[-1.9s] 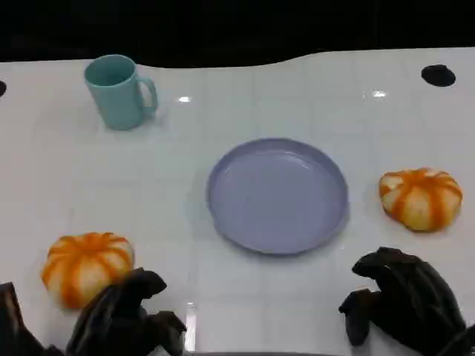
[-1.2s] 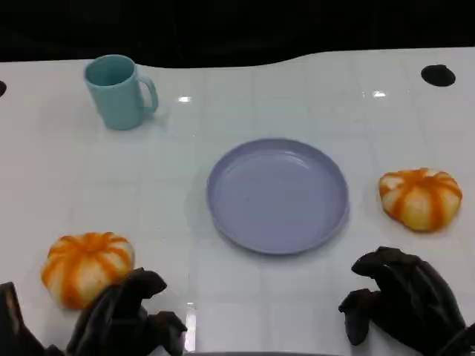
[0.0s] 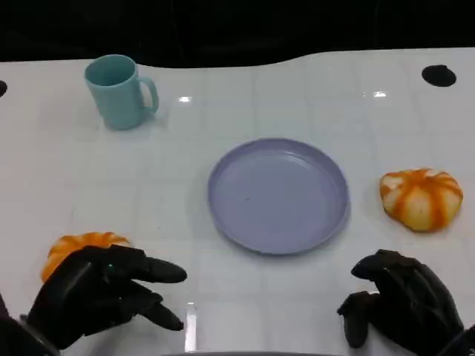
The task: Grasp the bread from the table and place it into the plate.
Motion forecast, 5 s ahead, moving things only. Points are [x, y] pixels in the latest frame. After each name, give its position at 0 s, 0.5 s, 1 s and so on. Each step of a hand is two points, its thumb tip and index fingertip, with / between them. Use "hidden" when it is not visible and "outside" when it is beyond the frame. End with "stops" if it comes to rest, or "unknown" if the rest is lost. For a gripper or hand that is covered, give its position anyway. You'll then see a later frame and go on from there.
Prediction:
orange-striped round bread: [88, 270] [88, 270] [88, 270] [88, 270] [88, 270] [88, 270] [88, 268] [89, 263] [89, 255] stops
left black robot hand: [182, 327]/[186, 276] [168, 318]/[191, 251] [148, 325]/[168, 208] [133, 321]/[150, 217] [117, 317]/[132, 226] [102, 314]/[111, 233] [97, 306]/[107, 244] [98, 297]/[108, 238] [102, 280]/[106, 235] [113, 268]/[111, 238] [111, 272]/[110, 243]

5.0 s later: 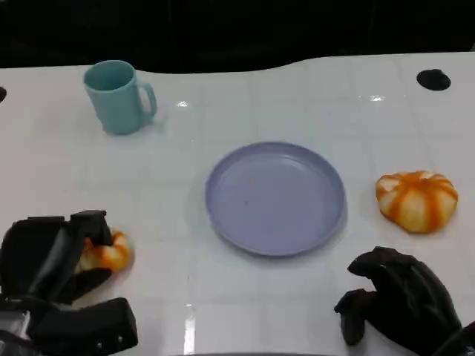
orange-striped round bread: [90, 257] [118, 238] [145, 220] [171, 198] [200, 180] [232, 181] [252, 191] [260, 200] [269, 209] [272, 213] [272, 213]
left black robot hand: [111, 272]/[110, 243] [136, 255]/[136, 225] [162, 237]/[161, 206] [187, 217]/[186, 186] [214, 201]/[214, 170] [243, 203]/[247, 171] [255, 210]/[264, 170] [252, 214]/[265, 150] [248, 217]/[265, 131] [227, 228]/[248, 138] [199, 244]/[220, 197]

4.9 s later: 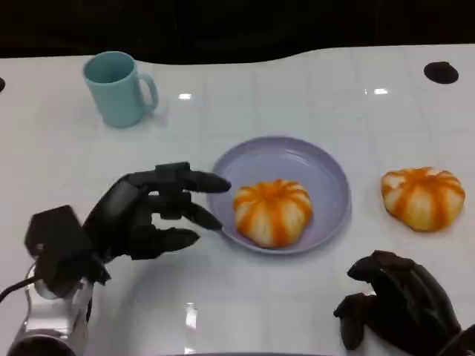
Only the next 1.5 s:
left black robot hand: [199, 237]/[230, 186] [200, 272]/[182, 239] [180, 302]/[154, 261] [164, 326]/[131, 279]

